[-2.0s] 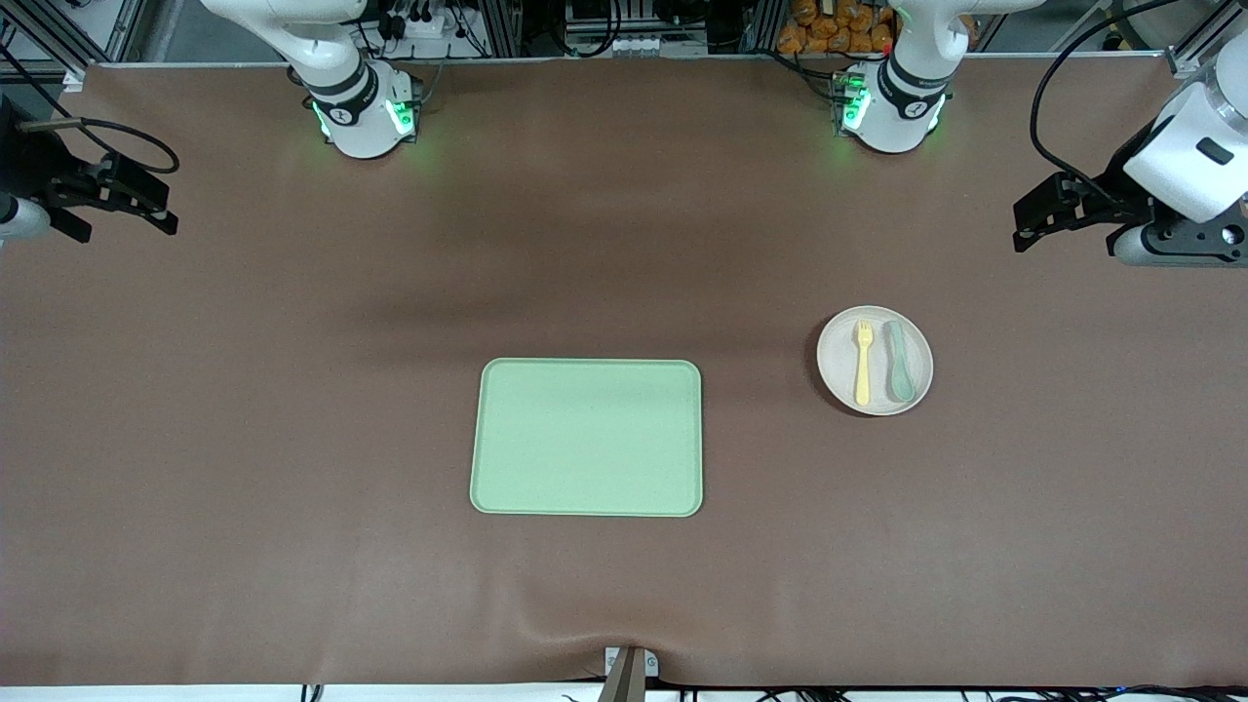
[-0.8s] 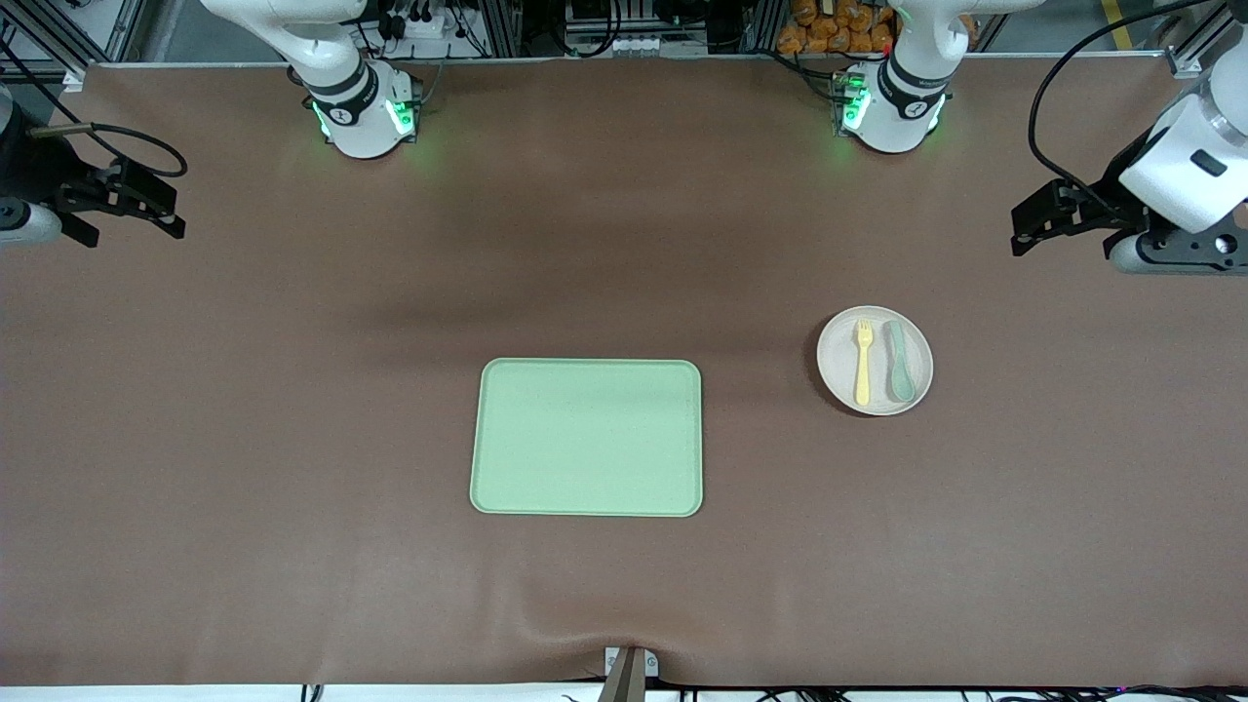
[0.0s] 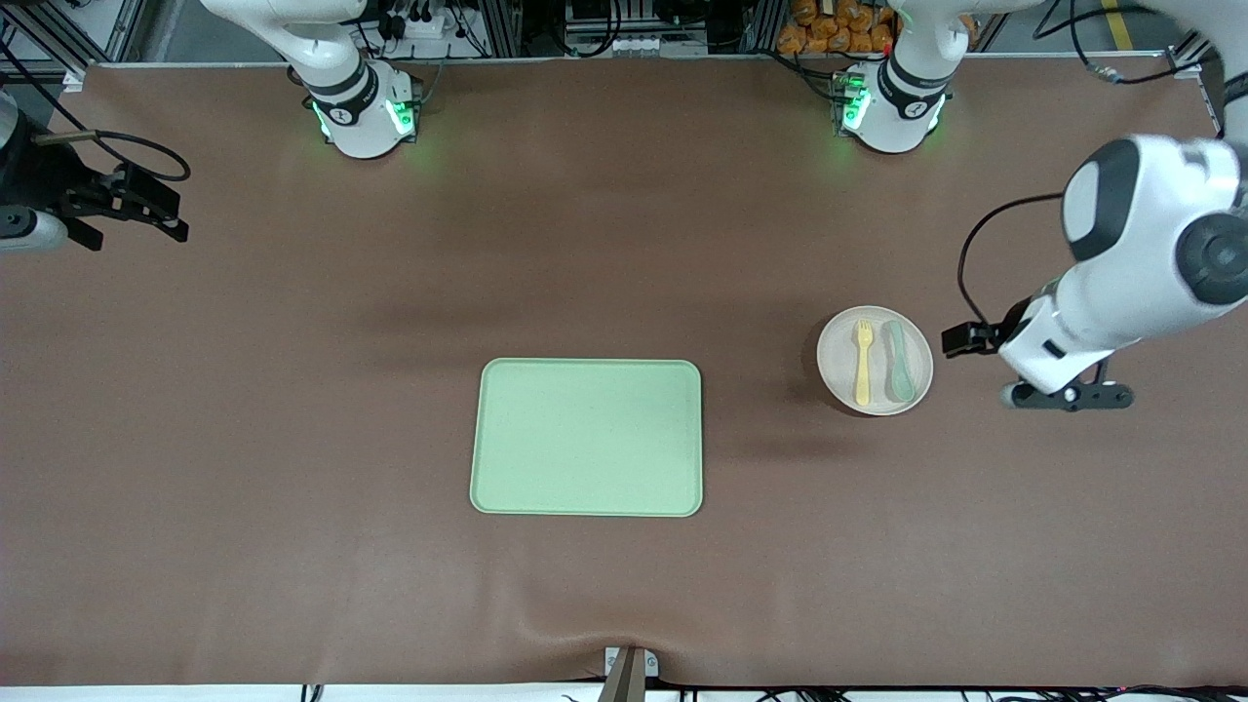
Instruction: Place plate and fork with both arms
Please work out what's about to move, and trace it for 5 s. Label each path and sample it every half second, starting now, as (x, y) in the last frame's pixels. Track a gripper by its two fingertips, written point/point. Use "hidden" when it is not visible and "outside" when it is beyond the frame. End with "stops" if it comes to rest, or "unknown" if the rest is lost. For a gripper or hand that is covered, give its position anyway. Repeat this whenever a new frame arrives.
round beige plate: (874, 361) (874, 361) (874, 361) (874, 360) (875, 359) (876, 358) (877, 358) (865, 369) (845, 386) (779, 404) (679, 422)
yellow fork: (864, 361) (864, 361) (864, 361) (864, 360) (865, 359) (867, 358) (867, 358) (856, 369) (834, 386) (767, 405) (670, 423)
pale green spoon: (899, 363) (899, 363) (899, 363) (899, 363) (900, 362) (902, 361) (902, 361) (893, 370) (875, 385) (811, 401) (712, 416)
robot's left gripper: (951, 352)/(1017, 352) (932, 372)/(987, 369) (913, 373)/(964, 373) (910, 373)/(961, 376) (921, 367)/(971, 370) (917, 364)/(960, 367) (921, 367)/(930, 368) (928, 374)/(932, 375) (910, 385)/(913, 385) (855, 400)/(858, 400) (720, 402)/(722, 402)

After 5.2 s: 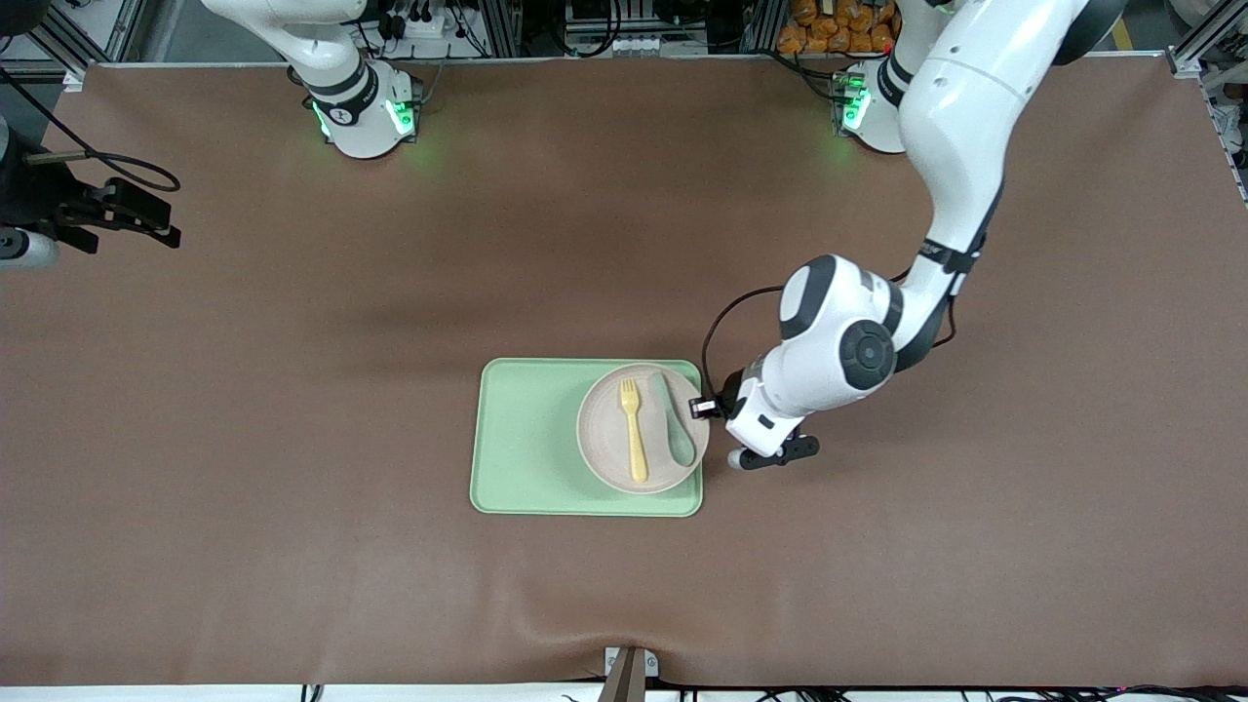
round beige plate: (642, 429) (615, 446) (602, 449) stops
yellow fork: (634, 429) (608, 448) (596, 451) stops
pale green spoon: (675, 421) (646, 438) (633, 438) stops
robot's left gripper: (698, 414)/(700, 413) (660, 433)/(663, 433) (655, 431)/(657, 431) (646, 439)/(668, 434) (664, 462)/(713, 451) (752, 488)/(807, 473) (871, 486)/(934, 477) (978, 413)/(1051, 402) (1007, 302)/(1086, 290) (1053, 215)/(1139, 209) (1026, 190)/(1112, 187)
robot's right gripper: (97, 243)/(174, 239) (109, 248)/(184, 243) (161, 264)/(230, 255) (280, 277)/(348, 273) (382, 324)/(449, 319) (485, 395)/(545, 390) (533, 416)/(586, 413) (547, 421)/(589, 419) (555, 427)/(589, 425) (560, 429)/(590, 428) (566, 427)/(593, 426)

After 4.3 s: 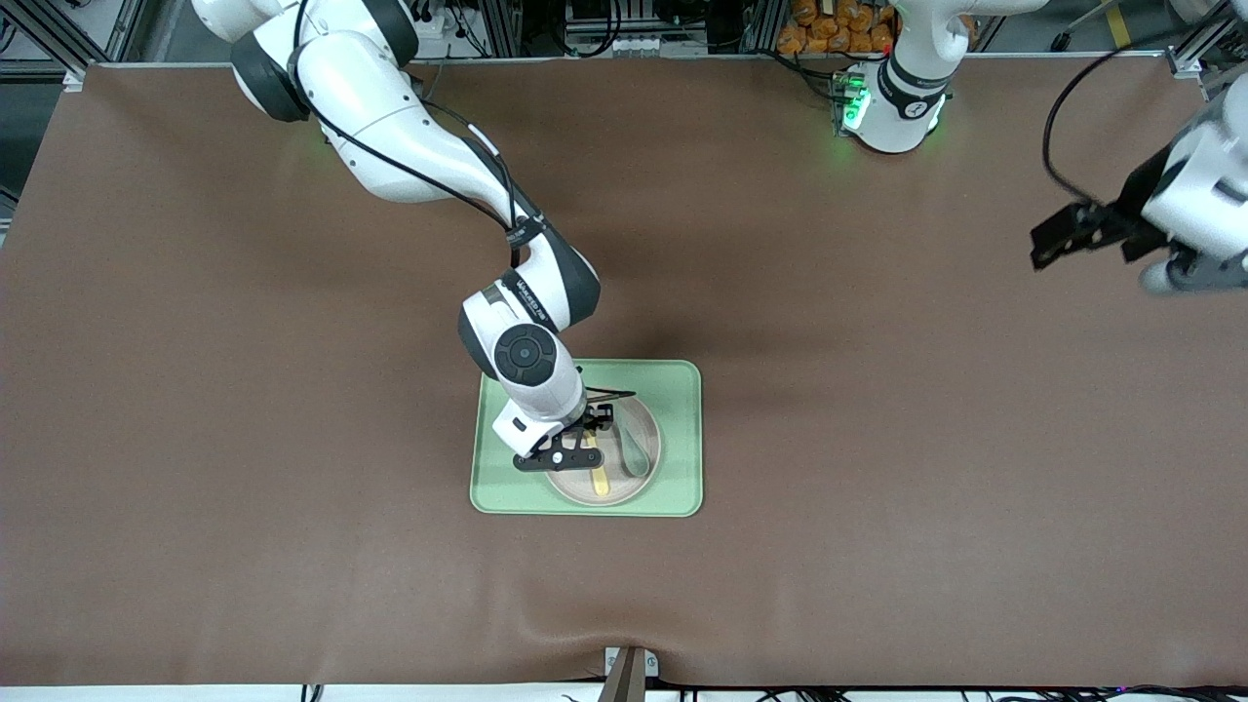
yellow fork: (593, 449) (593, 449) (593, 449) (593, 449) (585, 450) (548, 459) (517, 457) (503, 455) stops
robot's left gripper: (1034, 266)/(1117, 258) (1041, 191)/(1127, 187) (1017, 191)/(1103, 189) (1008, 201)/(1092, 204) (1006, 210)/(1090, 214) (1017, 209)/(1100, 212) (1017, 210)/(1100, 213) (1014, 221)/(1096, 224) (1013, 226)/(1095, 229) (1012, 233)/(1094, 236) (1019, 240)/(1100, 242)
robot's right gripper: (558, 428)/(589, 427) (564, 429)/(592, 427) (568, 428)/(593, 426) (577, 430)/(582, 430) (573, 432)/(577, 432) (535, 437)/(539, 437) (502, 431)/(507, 431) (493, 429)/(497, 429) (475, 426)/(514, 432) (441, 427)/(496, 438) (313, 398)/(376, 416)

